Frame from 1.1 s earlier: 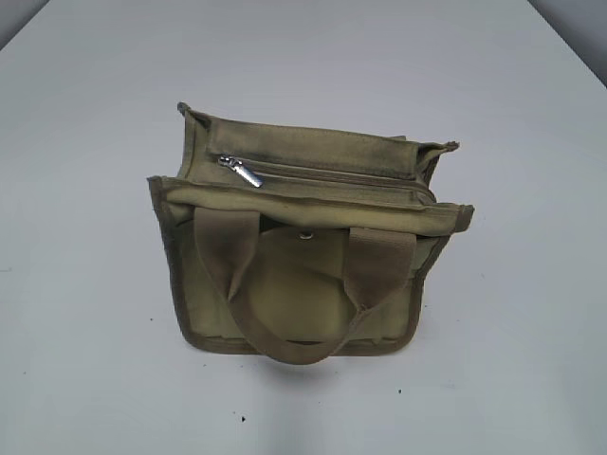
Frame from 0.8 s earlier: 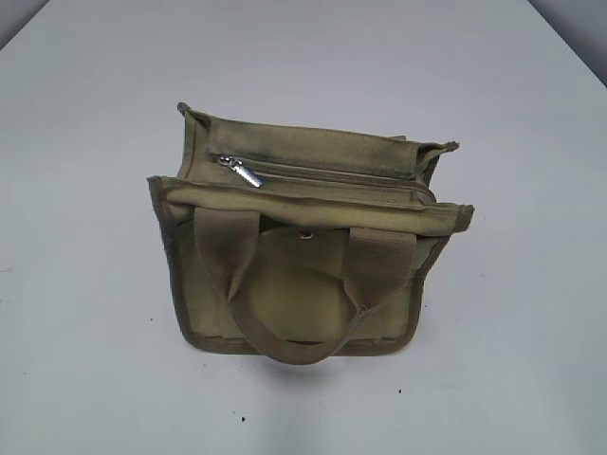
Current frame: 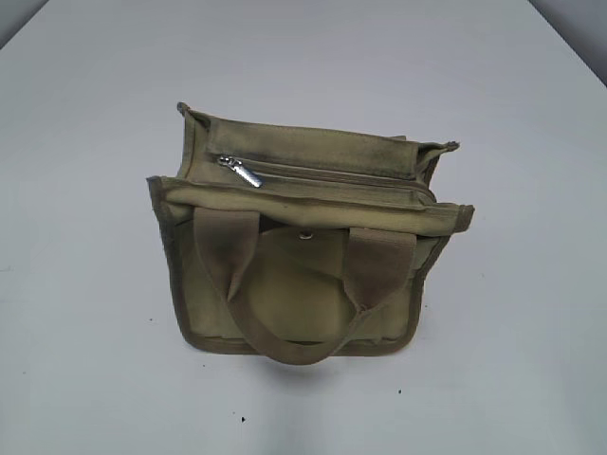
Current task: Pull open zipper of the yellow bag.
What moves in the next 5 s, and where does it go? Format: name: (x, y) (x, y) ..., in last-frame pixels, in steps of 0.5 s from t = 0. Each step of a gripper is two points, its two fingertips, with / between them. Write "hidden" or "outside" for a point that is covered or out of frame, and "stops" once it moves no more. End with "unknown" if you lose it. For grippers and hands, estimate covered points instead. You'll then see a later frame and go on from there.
khaki yellow canvas bag: (303, 237) (303, 237) (303, 237) (303, 237) (304, 236) (305, 235) (307, 234) (309, 232) (314, 231) (320, 228) (322, 228)
robot's left gripper: outside outside outside (92, 163)/(116, 134) (199, 152)/(226, 128) (237, 133)/(251, 120) (244, 122)/(246, 120) (247, 119)/(249, 117) (251, 117)/(253, 116) (255, 114)/(257, 112) (255, 114)/(257, 112)
robot's right gripper: outside outside outside (554, 221)/(604, 166) (360, 161)/(390, 112) (248, 155)/(272, 109) (235, 179)/(257, 135) (249, 176)/(255, 161) (277, 181)/(277, 181) (441, 172)/(441, 172) (498, 157)/(498, 157)

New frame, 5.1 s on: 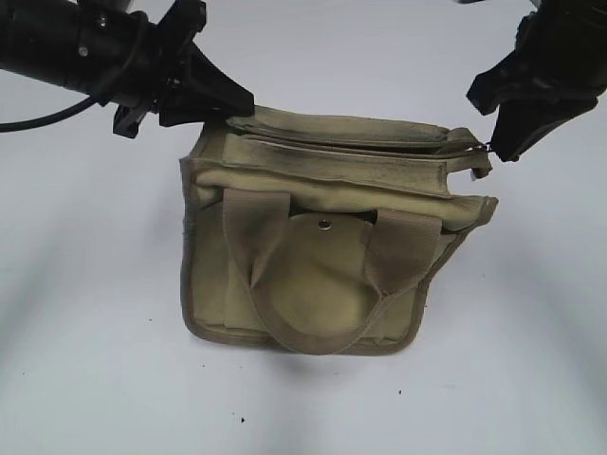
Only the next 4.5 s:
khaki yellow canvas bag: (322, 228) (314, 231) (307, 232) stops
robot's left gripper: (255, 114)/(257, 112) (238, 118)/(256, 101) (12, 75)/(61, 72) outside stops
robot's right gripper: (502, 156)/(502, 156) (490, 137)/(533, 124) (605, 173)/outside outside outside stops

